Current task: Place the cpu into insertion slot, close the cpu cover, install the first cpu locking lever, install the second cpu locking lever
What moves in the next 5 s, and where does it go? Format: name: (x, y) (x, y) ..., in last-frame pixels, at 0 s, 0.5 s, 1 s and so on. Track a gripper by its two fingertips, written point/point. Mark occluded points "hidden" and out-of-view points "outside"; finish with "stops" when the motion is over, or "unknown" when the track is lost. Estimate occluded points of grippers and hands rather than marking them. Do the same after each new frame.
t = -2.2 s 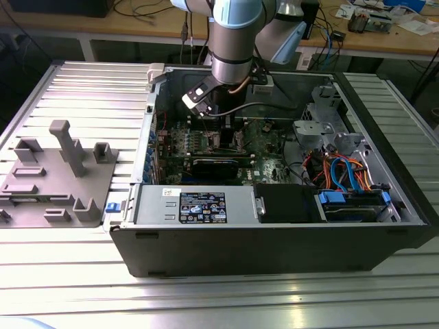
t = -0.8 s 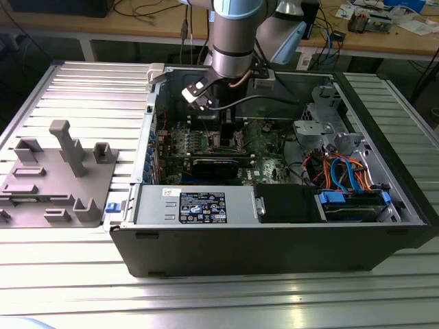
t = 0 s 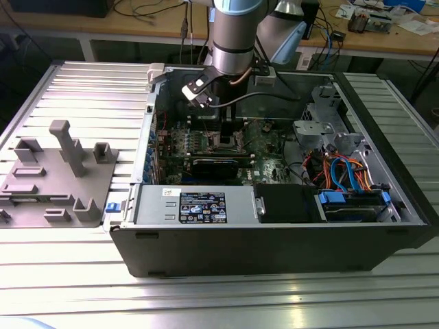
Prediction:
gripper: (225, 142)/(224, 128) (224, 138)/(224, 133) (224, 136)/(224, 136) (224, 136)/(224, 136) (224, 136)/(224, 136) (225, 135)/(225, 134) (226, 128)/(226, 128) (226, 125)/(226, 125) (227, 121)/(226, 121) stops

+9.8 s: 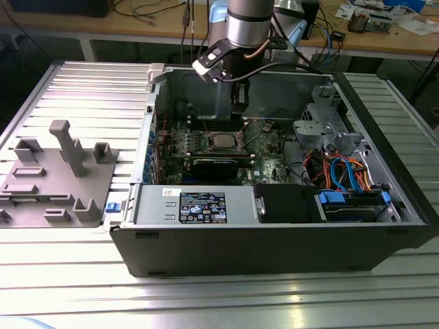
gripper: (235, 119)/(235, 119) (236, 119)/(236, 119) (236, 119)/(236, 119) (237, 119)/(237, 119) (238, 119)/(238, 119) (239, 119)/(239, 119) (240, 119)/(240, 119) (241, 119)/(241, 119) (242, 119)/(242, 119) stops

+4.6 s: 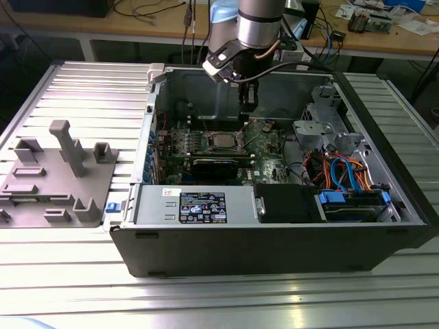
gripper: (243, 119)/(243, 119) (245, 119)/(245, 119) (247, 119)/(247, 119) (249, 119)/(249, 119) (251, 119)/(251, 119) (252, 119)/(252, 119) (254, 119)/(254, 119) (255, 119)/(255, 119) (256, 119)/(256, 119) (258, 119)/(258, 119) (261, 119)/(261, 118)

